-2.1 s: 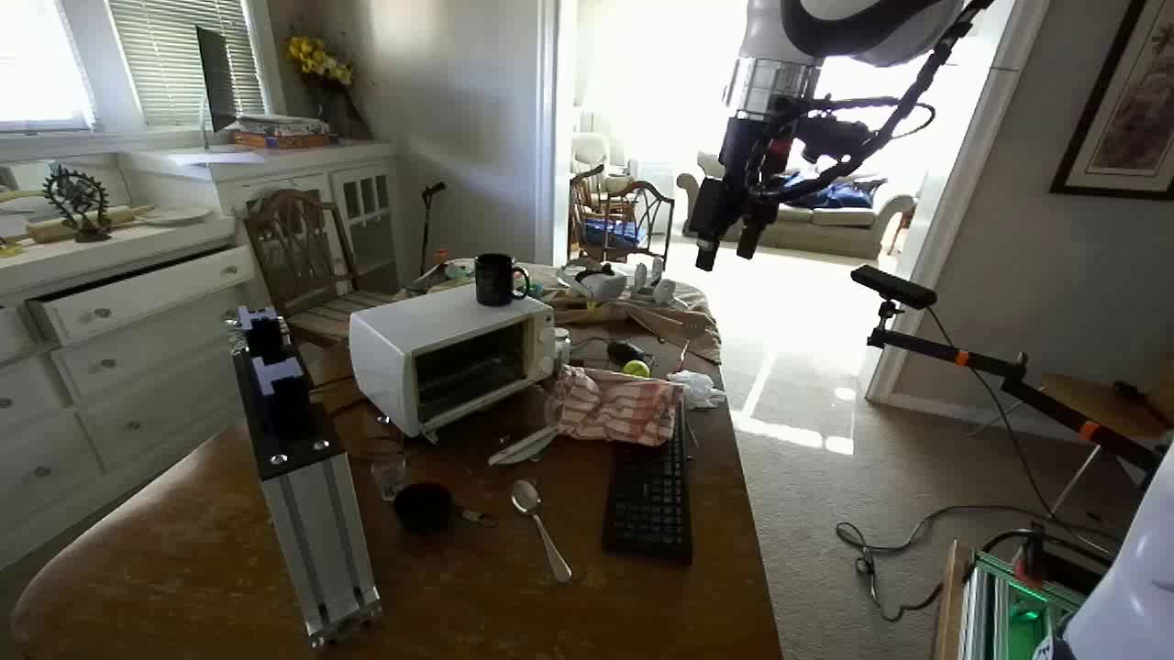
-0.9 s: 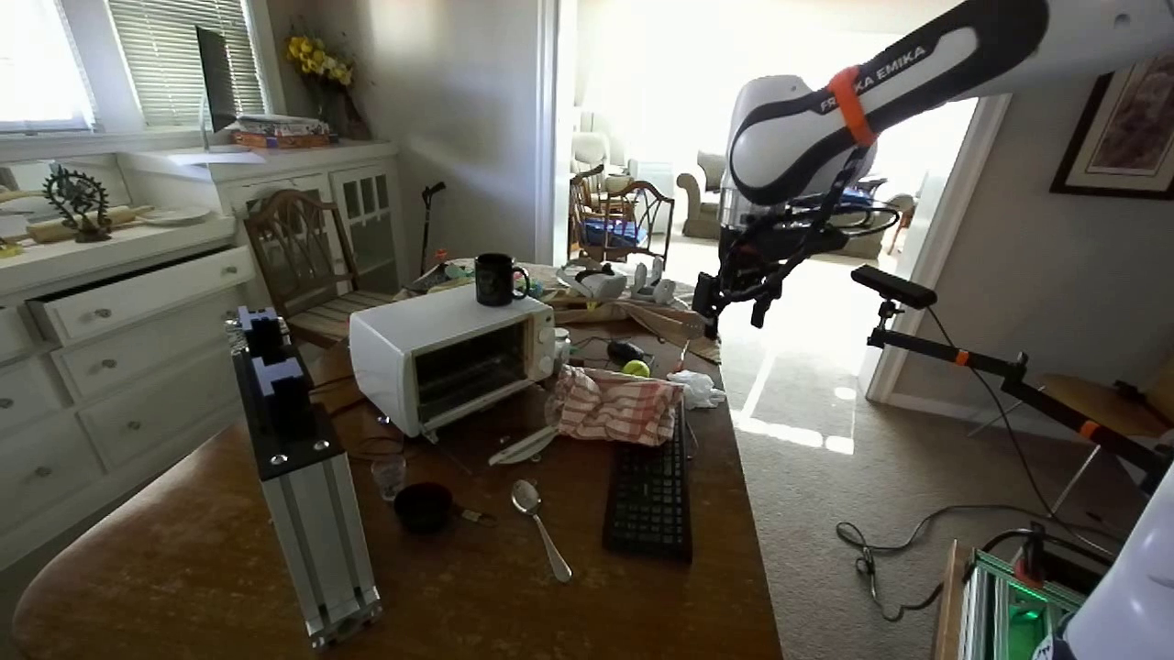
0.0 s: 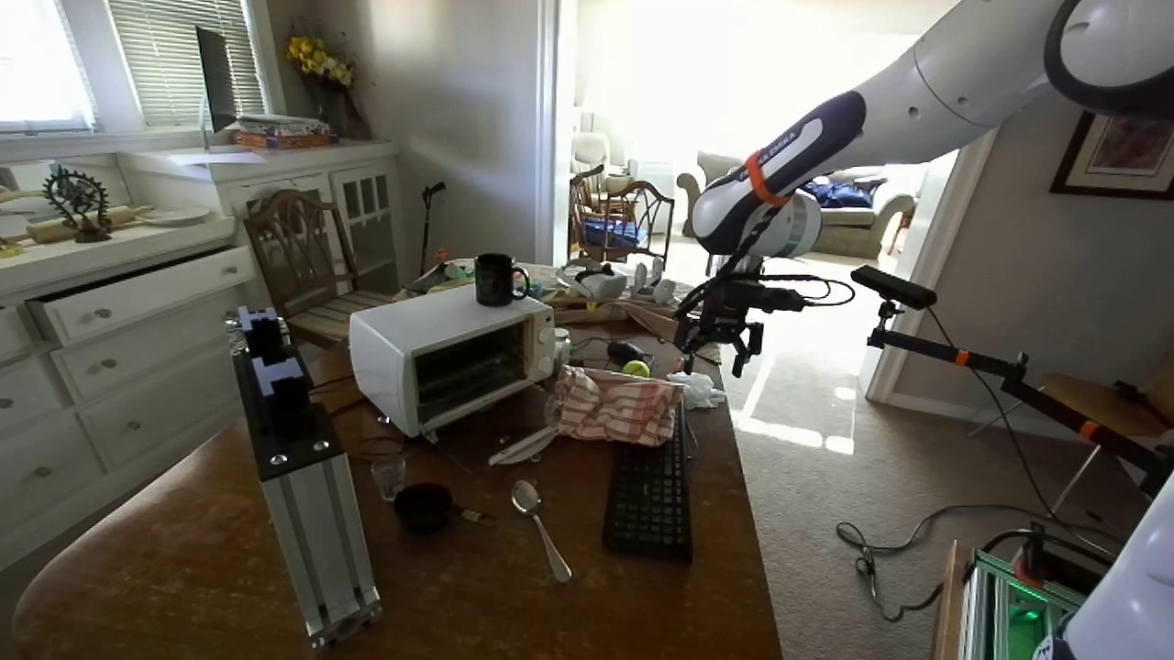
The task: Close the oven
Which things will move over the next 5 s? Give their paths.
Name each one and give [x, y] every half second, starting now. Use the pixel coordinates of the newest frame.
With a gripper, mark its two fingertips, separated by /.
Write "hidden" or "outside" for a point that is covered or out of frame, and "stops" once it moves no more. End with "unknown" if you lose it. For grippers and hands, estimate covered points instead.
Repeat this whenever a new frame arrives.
red and white striped towel: [614, 405] [614, 405] [614, 405] [614, 405] [614, 405] [615, 405] [616, 404] [617, 403] [630, 397] [643, 391] [648, 388]
gripper: [735, 376]/[690, 375] [724, 390]/[682, 385] [692, 394]/[657, 383] [679, 393]/[649, 385] [679, 401]/[650, 393] [670, 403]/[649, 399] [664, 408]/[655, 406] [661, 397]/[655, 395] [689, 365]/[682, 362] [698, 383]/[691, 381] [692, 348]/[666, 342]

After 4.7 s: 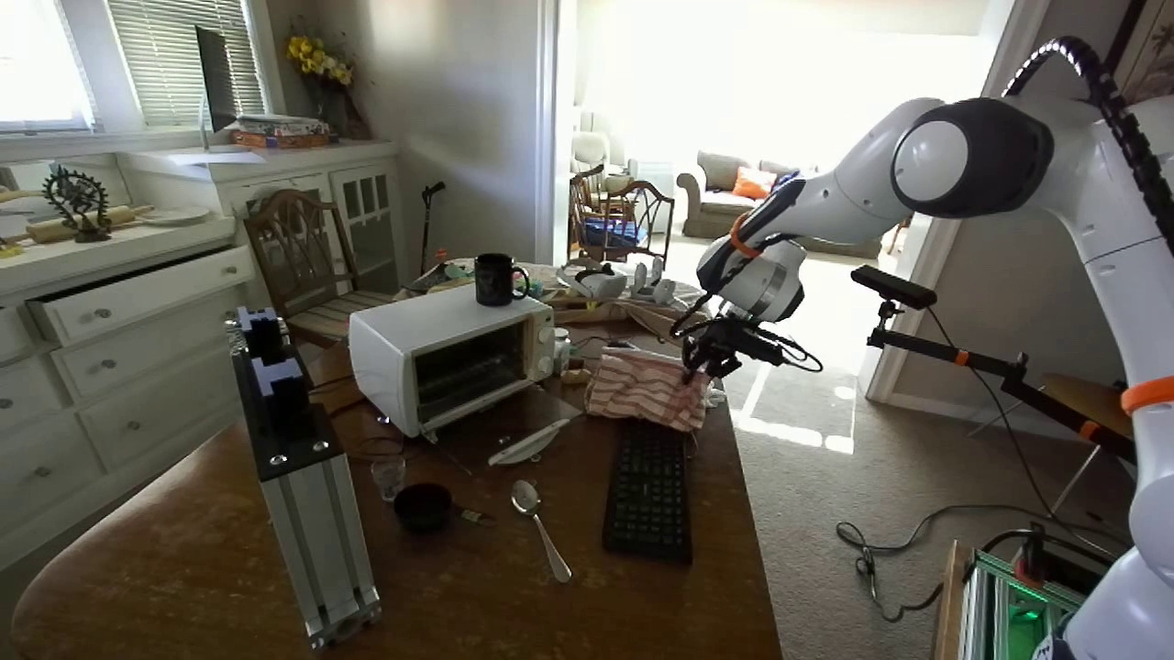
gripper: [697, 387]/[685, 383] [693, 329]/[660, 324] [691, 344]/[653, 340] [646, 345]/[607, 336] [612, 344]/[577, 337] [625, 370]/[591, 372] [632, 393]/[599, 398] [624, 436]/[612, 442] [593, 459]/[592, 459] [570, 462]/[570, 463] [566, 461]/[566, 461]

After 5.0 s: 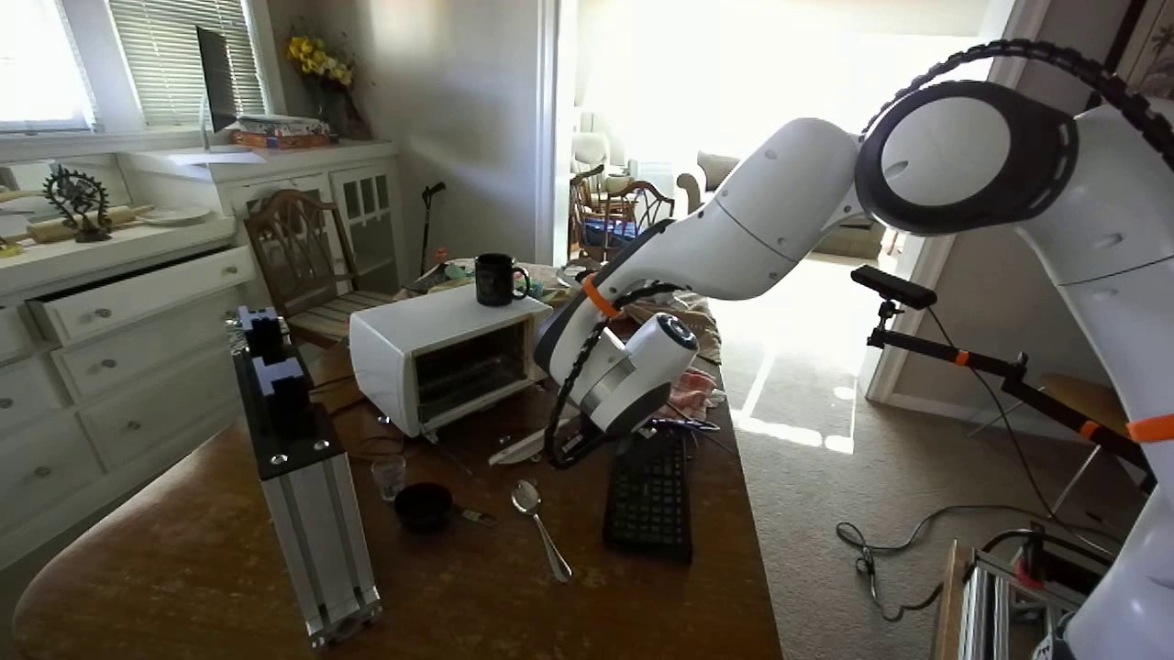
glass oven door with white handle: [504, 425] [504, 425] [504, 425] [504, 425] [504, 425] [501, 419] [494, 407] [491, 397] stops
gripper: [566, 461]/[566, 461] [555, 459]/[555, 459] [549, 465]/[548, 465] [536, 454]/[536, 455] [534, 454]/[534, 454] [532, 443]/[532, 444] [527, 414]/[526, 414] [512, 377]/[512, 377] [511, 369]/[510, 370] [537, 347]/[536, 347] [579, 384]/[579, 385]

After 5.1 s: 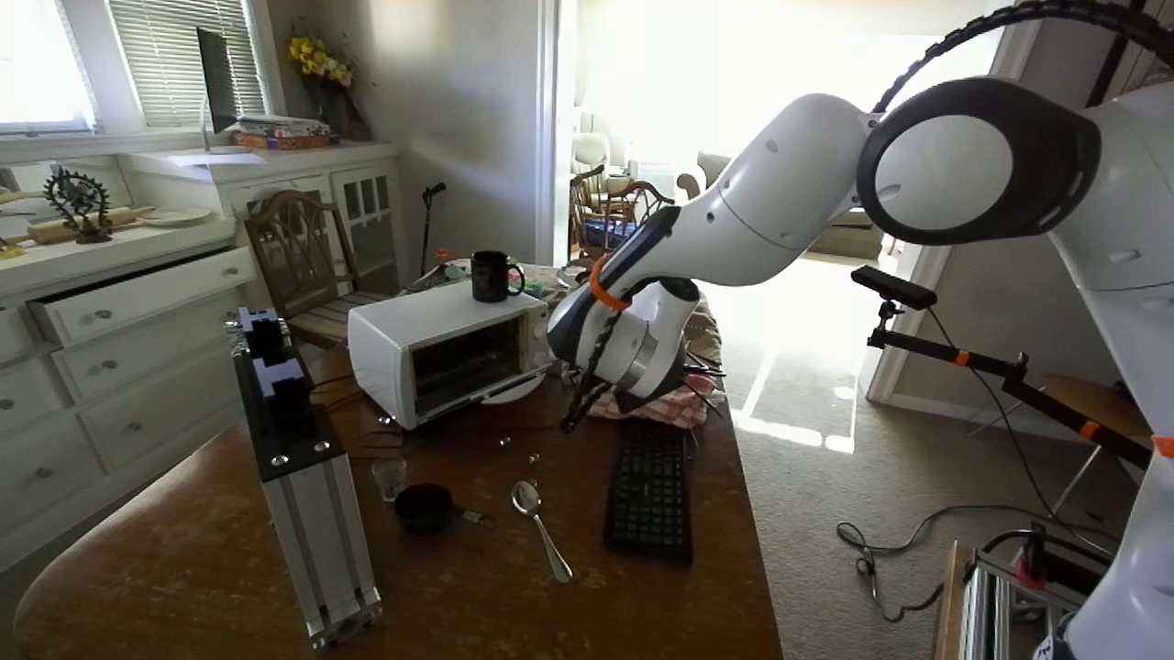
glass oven door with white handle: [490, 394] [490, 394] [490, 394] [489, 392] [484, 383] [477, 373] stops
gripper: [581, 390]/[581, 390] [556, 403]/[555, 404] [533, 407]/[532, 407] [517, 400]/[517, 400] [511, 387]/[511, 387] [506, 362]/[506, 362] [509, 367]/[509, 367] [505, 362]/[504, 362] [502, 364]/[501, 364] stops

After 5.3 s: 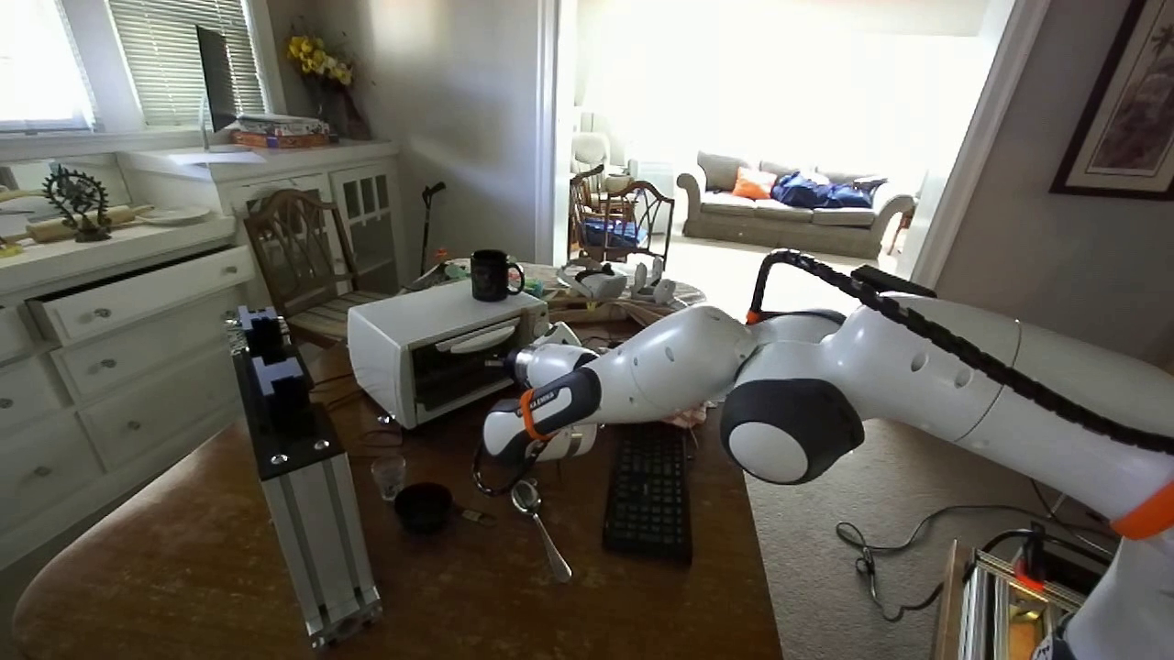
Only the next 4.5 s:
gripper: [494, 359]/[494, 359] [496, 358]/[495, 358] [496, 355]/[496, 355] [497, 355]/[496, 355] [503, 357]/[503, 357] [506, 352]/[506, 352] [526, 330]/[522, 332] [565, 320]/[542, 332] [587, 317]/[555, 331] [592, 315]/[558, 327]

